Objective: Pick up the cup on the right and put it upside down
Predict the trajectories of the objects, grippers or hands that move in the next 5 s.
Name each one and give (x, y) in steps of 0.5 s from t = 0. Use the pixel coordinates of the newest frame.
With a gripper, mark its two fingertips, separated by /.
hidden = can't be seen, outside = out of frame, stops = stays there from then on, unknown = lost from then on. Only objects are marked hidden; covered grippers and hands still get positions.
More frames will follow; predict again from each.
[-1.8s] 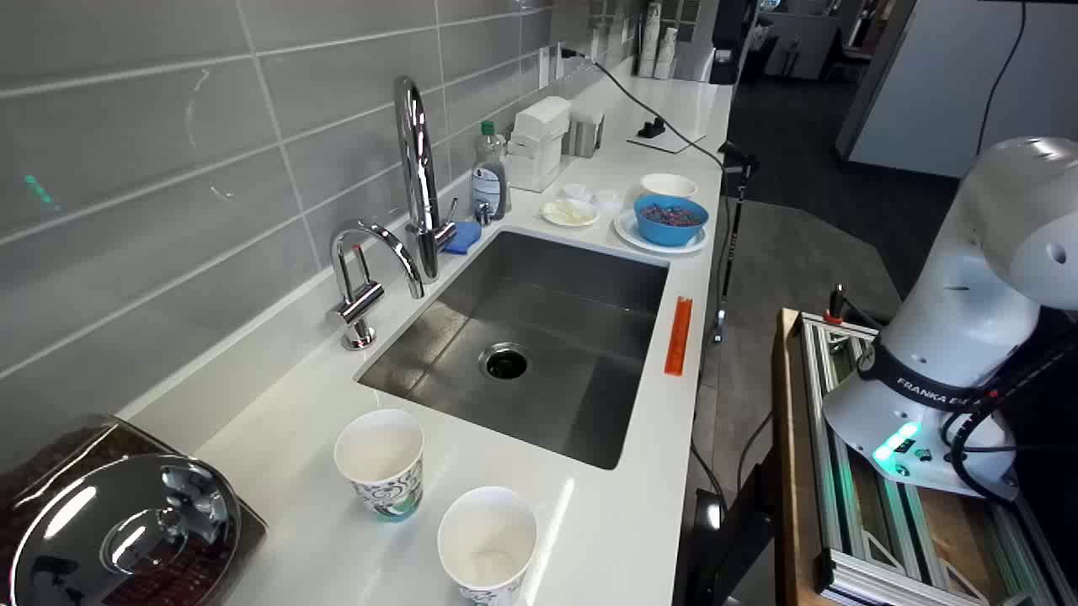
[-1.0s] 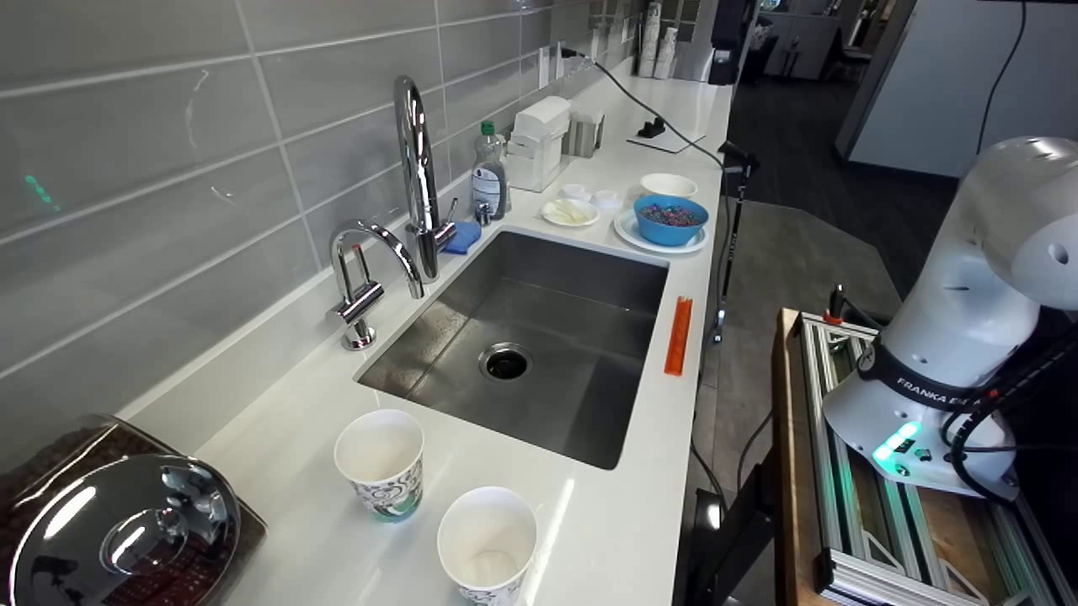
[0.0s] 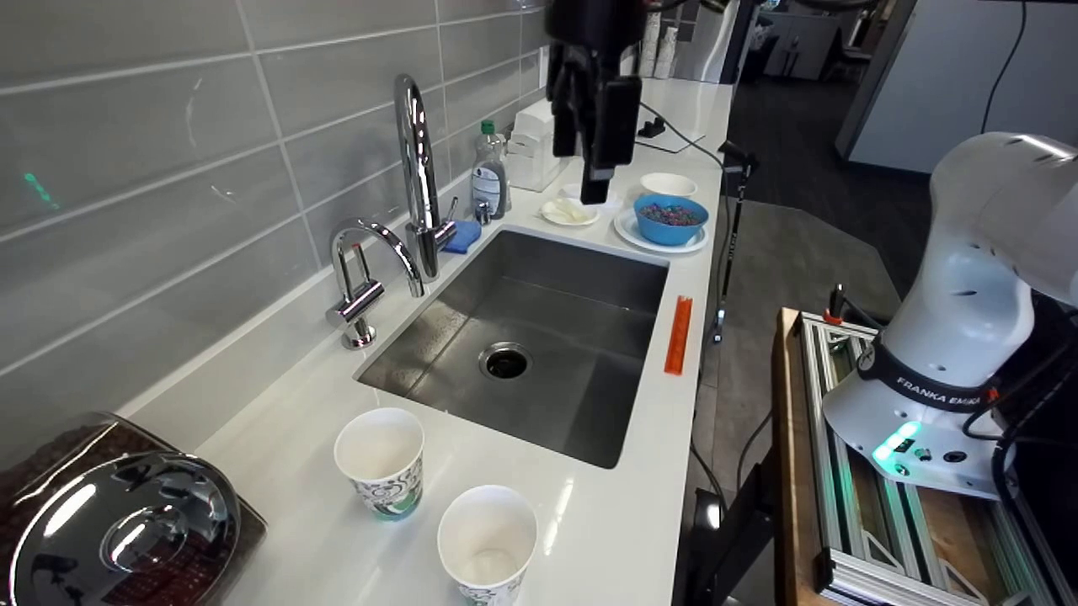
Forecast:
patterned white paper cup: (488, 550) (488, 550) (488, 550) (488, 550) (488, 550) (488, 550) (488, 550) (490, 550) (500, 549) (510, 547) (525, 545)
gripper: (561, 158)/(589, 202) (517, 187)/(553, 233) (521, 252)/(566, 303) (529, 363)/(578, 433) (506, 409)/(537, 492) (511, 423)/(542, 508) (481, 429)/(504, 517) (489, 431)/(505, 517) (497, 433)/(505, 515) (517, 422)/(518, 499) (548, 416)/(547, 490)

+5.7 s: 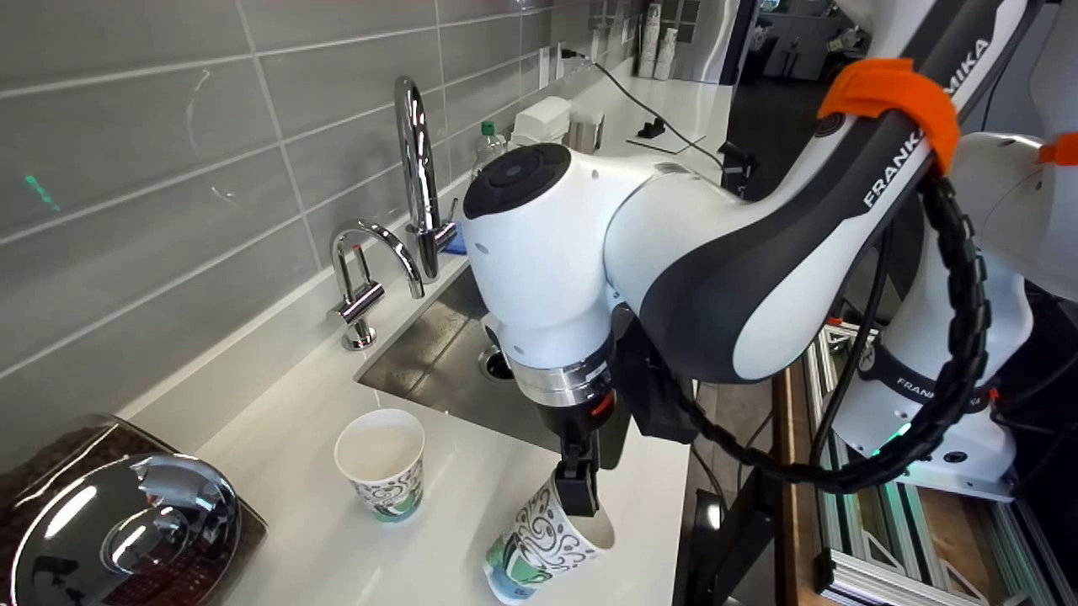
gripper: (592, 427)/(588, 500) (619, 426)/(615, 499) (626, 431)/(623, 505) (629, 428)/(628, 501) (618, 377)/(631, 452) (540, 386)/(571, 462) (490, 450)/(528, 527) (492, 496)/(535, 576) (493, 509)/(536, 588) stops

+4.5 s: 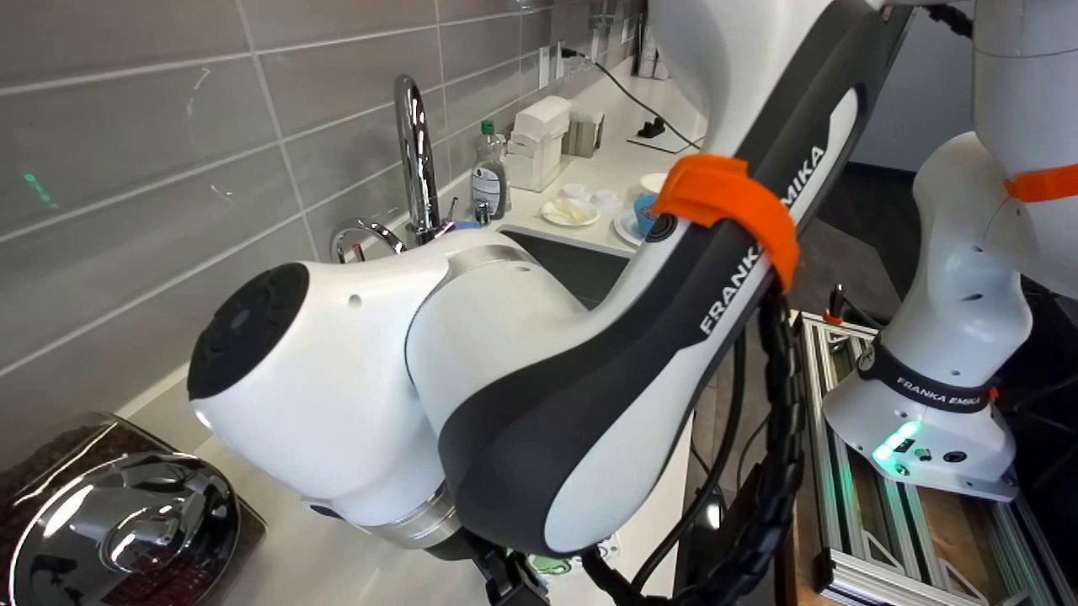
patterned white paper cup: (559, 539) (559, 539) (559, 539) (559, 539) (559, 539) (547, 535) (521, 538) (500, 544) (481, 551) (465, 562) (450, 574)
gripper: (492, 510)/(534, 587) (492, 510)/(534, 587) (483, 528)/outside (489, 520)/(531, 594) (501, 526)/(539, 588) (497, 543)/(521, 582) (473, 556)/(489, 585) (447, 559)/(464, 589) (430, 566)/(447, 596) (407, 579)/outside (389, 604)/outside

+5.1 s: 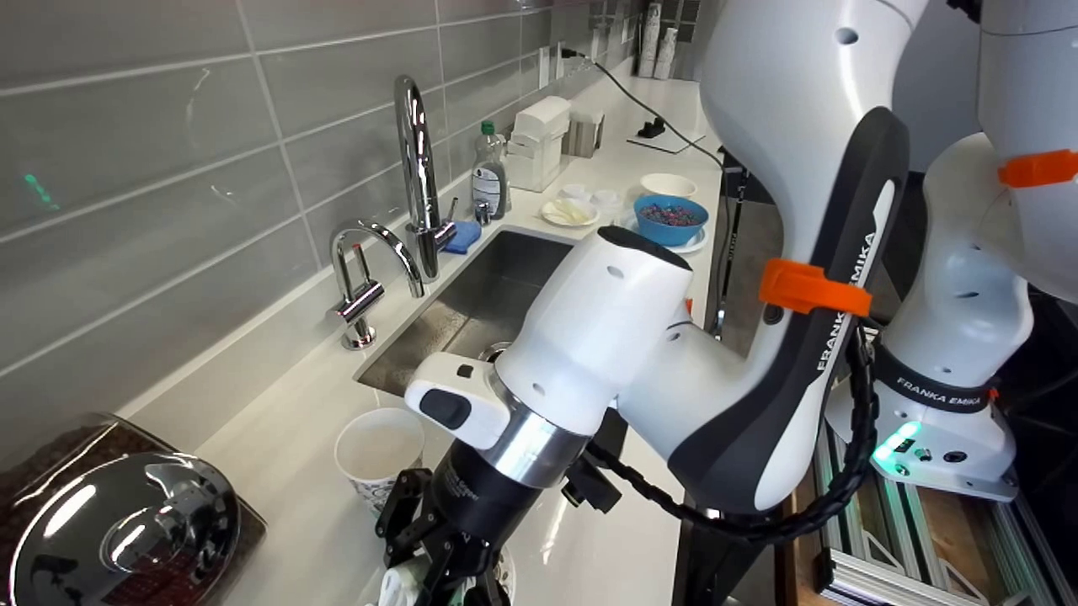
patterned white paper cup: (446, 577) (440, 590) (437, 595) (435, 596) (433, 596) (435, 595) (453, 592) (463, 591) stops
gripper: outside outside outside outside outside (385, 571)/outside (423, 550)/outside (458, 515)/(505, 604) (500, 514)/outside (545, 527)/outside (574, 507)/outside

